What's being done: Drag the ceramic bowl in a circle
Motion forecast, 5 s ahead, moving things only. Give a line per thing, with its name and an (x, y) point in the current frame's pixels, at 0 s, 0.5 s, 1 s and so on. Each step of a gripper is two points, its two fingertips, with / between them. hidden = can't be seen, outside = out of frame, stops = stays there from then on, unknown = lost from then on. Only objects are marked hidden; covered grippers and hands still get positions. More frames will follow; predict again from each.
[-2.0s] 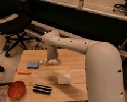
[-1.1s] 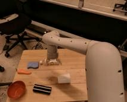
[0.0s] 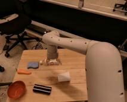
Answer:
robot's right gripper: (59, 65)/(45, 66) (59, 65)/(45, 66) (59, 65)/(45, 66) (59, 65)/(45, 66) (59, 65)/(45, 66) (59, 65)/(45, 66) (56, 66)/(41, 69) (45, 72)/(30, 80) (36, 84)/(21, 97) (27, 87)/(11, 101) (27, 85)/(12, 98)

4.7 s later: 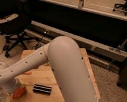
red ceramic bowl: (17, 90) (17, 90) (17, 90) (15, 93) (15, 93) (13, 88) (12, 86) (14, 83) (19, 77) (29, 70) (41, 70)
orange toy carrot: (24, 72) (24, 72) (24, 72) (24, 72) (24, 72) (24, 72) (24, 72) (24, 72) hidden (29, 63) (29, 63)
robot's right gripper: (26, 87)/(11, 100) (29, 83)/(14, 95) (31, 83)/(18, 95) (26, 87)/(19, 93) (22, 89)/(21, 90) (18, 86)/(17, 86) (18, 80)/(17, 80) (20, 78)/(19, 79) (23, 72)/(22, 72) (35, 66)/(35, 66) (45, 65)/(45, 66)

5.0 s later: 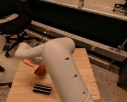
red ceramic bowl: (41, 70) (36, 84) (31, 98) (17, 101) (9, 99) (10, 89) (16, 73) (24, 59) (25, 57) (30, 62) (42, 77)
robot's right gripper: (45, 65)/(45, 66) (50, 79)/(49, 80) (41, 92)/(40, 93) (22, 100)/(22, 101) (15, 95)/(14, 96) (14, 84)/(14, 84) (20, 68)/(19, 69) (27, 54)/(27, 55) (28, 52)/(28, 53) (34, 57)/(33, 58) (49, 76)/(48, 76)

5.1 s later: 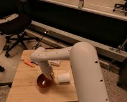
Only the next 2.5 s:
red ceramic bowl: (45, 81) (38, 94) (28, 101) (12, 101) (11, 95) (9, 88)
robot's right gripper: (52, 79)/(51, 80) (52, 90)/(51, 90) (35, 99)/(34, 100) (19, 99)/(18, 100) (10, 95)/(9, 96) (13, 86)/(12, 86)

